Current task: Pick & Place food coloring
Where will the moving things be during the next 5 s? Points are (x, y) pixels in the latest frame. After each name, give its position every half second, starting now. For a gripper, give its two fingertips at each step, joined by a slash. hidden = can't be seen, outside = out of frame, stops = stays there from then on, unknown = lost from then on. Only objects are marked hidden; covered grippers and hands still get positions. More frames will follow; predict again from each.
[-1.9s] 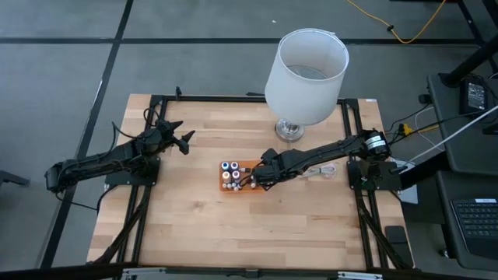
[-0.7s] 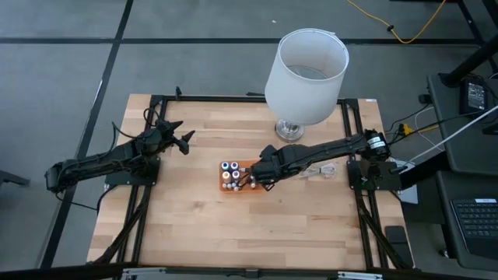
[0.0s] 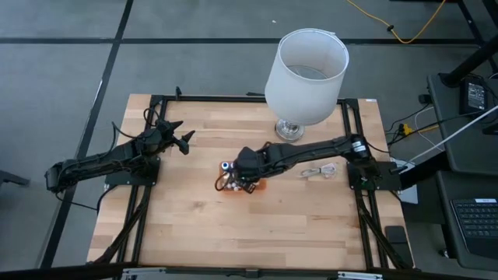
robot's right gripper: (251, 170)/(255, 165) (243, 170)/(246, 165) (241, 174)/(245, 169) (241, 177)/(249, 166) (246, 188)/(254, 175) (239, 208)/(247, 194) (252, 244)/(256, 227) (253, 246)/(257, 229) (248, 241)/(251, 224) stops

